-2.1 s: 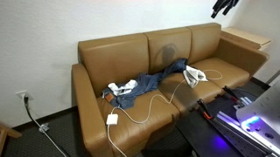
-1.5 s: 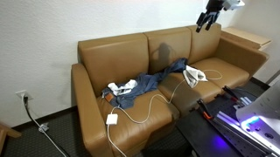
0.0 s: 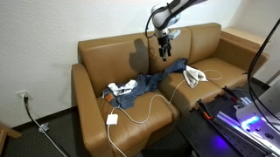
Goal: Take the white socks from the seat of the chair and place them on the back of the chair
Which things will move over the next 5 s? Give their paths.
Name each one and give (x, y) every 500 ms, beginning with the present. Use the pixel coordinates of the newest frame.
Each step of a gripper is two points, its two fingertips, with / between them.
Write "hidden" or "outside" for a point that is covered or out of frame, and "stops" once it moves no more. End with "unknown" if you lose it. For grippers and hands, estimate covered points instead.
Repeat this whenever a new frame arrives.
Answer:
gripper: (169, 56)/(165, 61) (149, 69)/(148, 76) (147, 69)/(146, 76) (141, 76)/(141, 82) (136, 80)/(137, 86) (135, 78)/(136, 85) (132, 77)/(133, 84) (135, 77)/(136, 84) (135, 81)/(137, 88) (134, 80)/(137, 87) (133, 79)/(135, 86)

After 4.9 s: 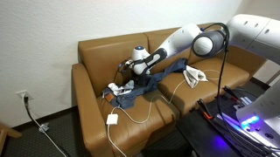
white sock: (122, 88) (122, 88) (122, 88) (122, 88) (121, 87) (116, 79) (108, 62) (102, 51) (96, 33) (100, 20) (111, 14)
gripper: (133, 79)/(135, 86) (133, 79)/(136, 86) (133, 81)/(136, 87) (133, 84)/(134, 86) (133, 84)/(133, 84) (117, 67)/(117, 67) (106, 43)/(105, 43) (100, 37)/(100, 38) outside outside outside

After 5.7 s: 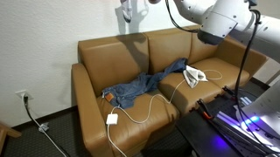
white sock: (126, 6) (133, 8) (140, 10) (152, 17) (156, 27) (154, 28) (151, 25) (148, 20) (145, 15) (145, 17) (148, 23)
gripper: outside outside outside outside (164, 12)/(164, 12) (158, 12)/(158, 11) (157, 1)/(157, 0) outside outside outside outside

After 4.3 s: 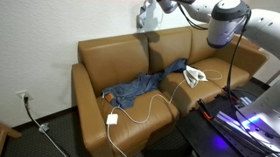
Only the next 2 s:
white sock: (143, 14) (146, 21) (150, 26) (154, 48) (158, 69)
gripper: outside outside (157, 9)/(155, 6) (162, 15)/(158, 7) outside

